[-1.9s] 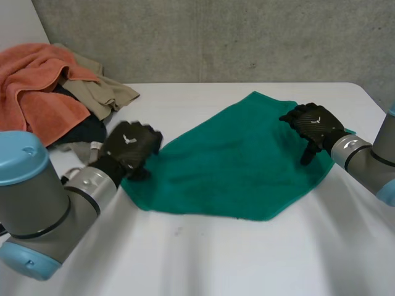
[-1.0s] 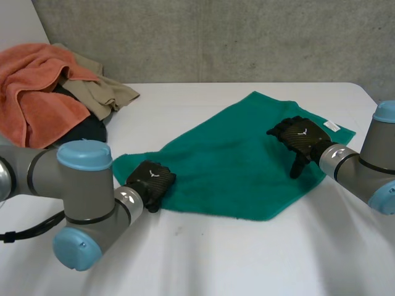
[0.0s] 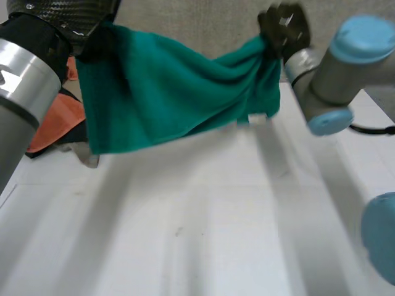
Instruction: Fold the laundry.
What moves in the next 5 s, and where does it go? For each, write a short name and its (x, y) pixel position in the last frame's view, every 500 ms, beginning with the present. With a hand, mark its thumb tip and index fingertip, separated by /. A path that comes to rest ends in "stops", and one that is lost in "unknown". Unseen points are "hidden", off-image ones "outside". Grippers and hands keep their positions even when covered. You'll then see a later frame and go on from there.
green towel: (176, 89) (216, 182) (219, 190) (215, 190) (213, 155) (219, 120) (213, 102) (196, 133) (195, 153) (195, 174) (196, 134)
left robot hand: (103, 49)/(110, 28) (133, 147)/(142, 129) (126, 143)/(141, 107) (124, 168)/(139, 135) (143, 172)/(159, 136) (189, 158)/(206, 126) (173, 92)/(177, 74) (150, 116)/(156, 99) (142, 138)/(151, 121) (135, 161)/(147, 144) (124, 128)/(132, 112)
right robot hand: (270, 54)/(262, 36) (273, 200)/(249, 164) (296, 158)/(260, 118) (262, 161)/(242, 142) (255, 85)/(246, 76) (258, 9)/(253, 0) (295, 17)/(290, 6) (262, 134)/(253, 118) (272, 152)/(262, 137) (282, 169)/(270, 155) (288, 134)/(278, 119)

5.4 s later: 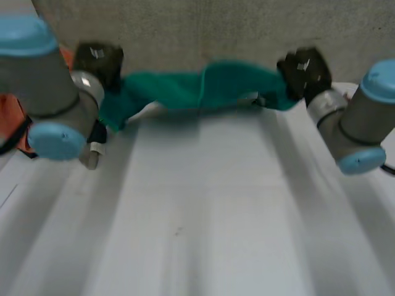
green towel: (197, 89) (199, 141) (198, 141) (200, 143) (205, 147) (205, 147) (205, 143) (213, 85) (222, 170) (224, 154) (225, 139)
left robot hand: (114, 90)/(119, 76) (116, 163)/(124, 146) (119, 157)/(129, 139) (122, 166)/(134, 147) (122, 158)/(136, 137) (119, 164)/(132, 147) (115, 144)/(125, 133) (15, 18)/(25, 6) (98, 80)/(106, 67) (102, 116)/(110, 103) (106, 152)/(115, 139)
right robot hand: (293, 96)/(285, 78) (295, 152)/(286, 138) (301, 143)/(292, 130) (309, 140)/(300, 129) (315, 141)/(306, 131) (316, 146)/(307, 135) (322, 146)/(313, 135) outside (362, 64)/(351, 51) (355, 108)/(344, 97) (349, 153)/(338, 143)

